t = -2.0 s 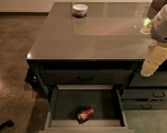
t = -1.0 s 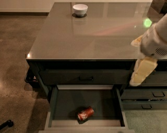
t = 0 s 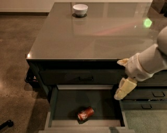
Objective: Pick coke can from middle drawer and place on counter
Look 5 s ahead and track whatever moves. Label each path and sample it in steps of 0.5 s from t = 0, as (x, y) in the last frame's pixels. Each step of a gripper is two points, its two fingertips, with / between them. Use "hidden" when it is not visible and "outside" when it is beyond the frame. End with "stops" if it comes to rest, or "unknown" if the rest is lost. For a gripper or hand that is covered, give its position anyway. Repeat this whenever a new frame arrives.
robot gripper with yellow fingers: (116, 99)/(117, 62) (106, 107)/(107, 75) (102, 109)/(103, 79) (95, 112)/(97, 83) (91, 114)/(93, 87) (89, 117)/(91, 89) (87, 118)/(90, 91) (85, 122)/(88, 96) (83, 124)/(85, 98) (81, 125)/(84, 99) (80, 125)/(83, 99)

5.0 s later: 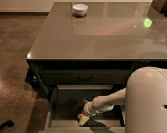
red coke can: (86, 114) (86, 114) (85, 114) (84, 114) (82, 114) (82, 114) (82, 114) stops
robot gripper with yellow fingers: (80, 125)/(83, 99) (84, 126)/(88, 100) (85, 123)/(89, 103) (86, 119)/(89, 106) (86, 119)/(88, 107) (85, 119)/(88, 107) (86, 118)/(88, 107) (86, 126)/(91, 100) (85, 127)/(89, 100) (82, 124)/(85, 101) (80, 118)/(82, 105)

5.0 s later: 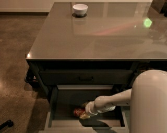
red coke can: (82, 112) (81, 111) (81, 109) (79, 106) (79, 106) (80, 94) (80, 81) (80, 77) (82, 63) (84, 46) (84, 39)
robot gripper with yellow fingers: (80, 118)/(82, 105) (80, 116)/(82, 105) (80, 114)/(81, 103) (78, 112)/(79, 100) (78, 112)/(78, 99) (78, 101)/(79, 88) (79, 89)/(80, 74) (80, 85)/(81, 69) (82, 72)/(82, 56) (83, 55)/(84, 39) (83, 46)/(84, 31)

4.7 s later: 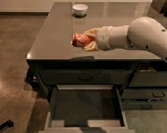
red coke can: (84, 41) (84, 38) (83, 39) (79, 44) (76, 47) (75, 48) (73, 46) (73, 44) stops
robot gripper with yellow fingers: (83, 49)/(84, 33) (83, 45)/(84, 30) (82, 46)/(83, 32) (79, 51)/(79, 37) (76, 54)/(77, 39) (74, 54)/(75, 40) (72, 52)/(74, 39) (71, 51)/(73, 38) (71, 51)/(73, 38) (72, 53)/(74, 35) (72, 58)/(78, 26)

